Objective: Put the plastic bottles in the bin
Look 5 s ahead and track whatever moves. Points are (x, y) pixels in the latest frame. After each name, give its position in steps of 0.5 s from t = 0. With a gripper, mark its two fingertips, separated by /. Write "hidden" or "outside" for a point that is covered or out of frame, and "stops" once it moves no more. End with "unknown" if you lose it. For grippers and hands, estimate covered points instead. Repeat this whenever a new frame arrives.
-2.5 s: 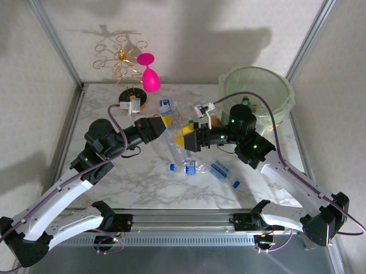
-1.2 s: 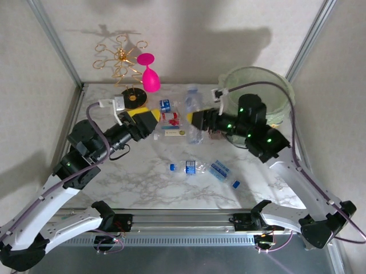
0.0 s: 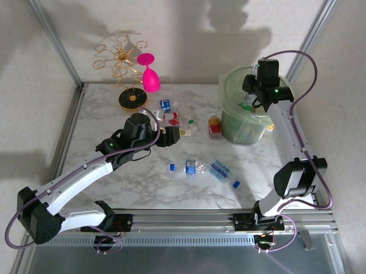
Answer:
large clear plastic bottle: (252, 88) (248, 94) (244, 99) (241, 103) stops
robot's left gripper: (164, 129)/(179, 130) (165, 129)/(179, 130) (164, 129)/(178, 130) (161, 127)/(175, 128) (157, 126)/(171, 125) (139, 122)/(153, 118) (140, 124)/(153, 119) (142, 126)/(155, 121) (144, 127)/(157, 122) stops
robot's right gripper: (249, 82)/(259, 85) (238, 97)/(249, 100) (237, 98)/(251, 102) (244, 86)/(259, 90) (218, 82)/(232, 79) (193, 124)/(206, 118) (206, 156)/(223, 152) (207, 160)/(226, 157) (207, 163)/(225, 163) (205, 166)/(222, 165) (204, 168)/(221, 168)

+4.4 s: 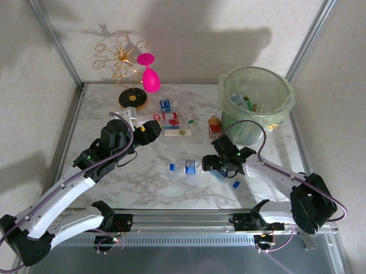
bottle with light blue label: (222, 174) (221, 176) (220, 178) (220, 179) (217, 181) (214, 184) (213, 185) (212, 184) (209, 160) (227, 108) (243, 87)
robot's left gripper: (145, 127)/(158, 123) (145, 128)/(159, 123) (146, 128)/(160, 123) (146, 128)/(160, 124) (148, 128)/(161, 124) (149, 127)/(163, 124) (149, 127)/(163, 123) (149, 127)/(163, 123) (149, 124)/(162, 120) (150, 119)/(164, 116) (149, 123)/(164, 121)
robot's right gripper: (206, 165)/(224, 164) (204, 168)/(221, 167) (210, 164)/(228, 165) (209, 166)/(229, 168) (210, 174)/(229, 178) (204, 178)/(225, 177) (204, 177)/(217, 175) (206, 178)/(216, 176) (200, 158)/(211, 156) (217, 92)/(228, 92) (255, 69)/(265, 72)

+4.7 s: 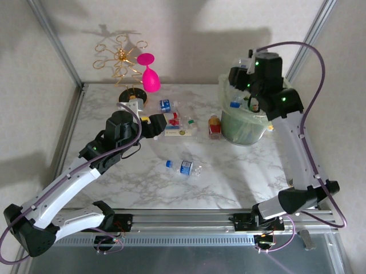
bottle with light blue label: (240, 83) (245, 90) (250, 97) (251, 100) (251, 101) hidden (252, 100) stops
small bottle with blue cap and dark blue label: (184, 167) (184, 167) (184, 167) (184, 167) (184, 167) (184, 167) (184, 167) (185, 167) (185, 167) (189, 164) (189, 159)
robot's left gripper: (149, 118)/(163, 116) (149, 122)/(164, 120) (149, 122)/(164, 120) (149, 122)/(164, 120) (148, 121)/(163, 119) (149, 130)/(162, 124) (153, 160)/(162, 147) (164, 169)/(172, 159) (176, 171)/(187, 158) (184, 165)/(190, 157) (182, 160)/(189, 153)
robot's right gripper: (234, 73)/(245, 75) (256, 73)/(266, 76) (253, 90)/(263, 93) (247, 96)/(262, 99) (249, 85)/(265, 90) (241, 87)/(257, 90) (239, 99)/(254, 102) (241, 105)/(255, 106) (240, 108)/(254, 109) (240, 108)/(255, 110) (235, 111)/(249, 111)

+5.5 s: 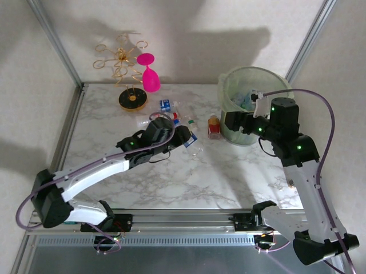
small bottle with blue cap and dark blue label: (188, 138) (184, 127) (183, 128) (182, 128) (193, 121) (219, 103) (245, 85) hidden (265, 96) hidden hidden
robot's left gripper: (180, 136)/(188, 132) (174, 124)/(181, 123) (174, 125)/(180, 125) (175, 124)/(181, 125) (175, 124)/(183, 126) (156, 113)/(171, 114) (160, 124)/(180, 125) (162, 126)/(181, 127) stops
robot's right gripper: (226, 115)/(240, 115) (199, 125)/(208, 120) (188, 132)/(194, 128) (183, 137)/(185, 134) (184, 137)/(185, 135) (200, 104)/(209, 102) (239, 83)/(252, 84) (250, 92)/(261, 94) (256, 106)/(269, 106) (253, 99)/(271, 100) (255, 94)/(267, 95)

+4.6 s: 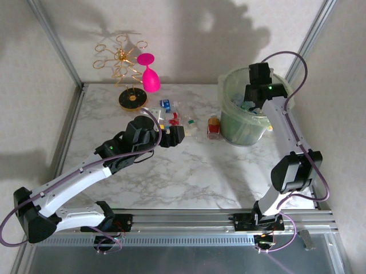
robot's left gripper: (164, 126)/(182, 128) (163, 126)/(181, 127) (163, 126)/(181, 127) (161, 124)/(179, 125) (145, 121)/(163, 117) (120, 131)/(135, 119) (124, 132)/(139, 121) stops
robot's right gripper: (254, 94)/(272, 96) (255, 98)/(265, 99) (260, 98)/(268, 99) (243, 89)/(257, 90) (191, 100)/(206, 93) (179, 120)/(192, 114) (198, 126)/(212, 124) (203, 126)/(218, 125) (206, 129)/(220, 128) (205, 130)/(218, 129) (202, 132)/(214, 130)

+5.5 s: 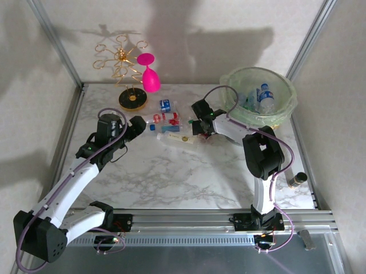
amber bottle with red label: (208, 129) (209, 130) (210, 130) (209, 121) (211, 97) (238, 85) (252, 91) (247, 102) stops
robot's left gripper: (127, 131)/(141, 121) (127, 131)/(141, 121) (127, 131)/(141, 121) (129, 130)/(142, 120) (166, 119)/(181, 117) (174, 121)/(193, 123) (160, 125)/(177, 124) stops
robot's right gripper: (199, 130)/(215, 129) (203, 128)/(218, 129) (203, 130)/(216, 131) (205, 127)/(215, 126) (203, 101)/(213, 99) (249, 78)/(260, 80) (247, 94)/(258, 96) (241, 103)/(256, 106) (245, 95)/(260, 98) (245, 101)/(253, 103) (244, 101)/(258, 104)

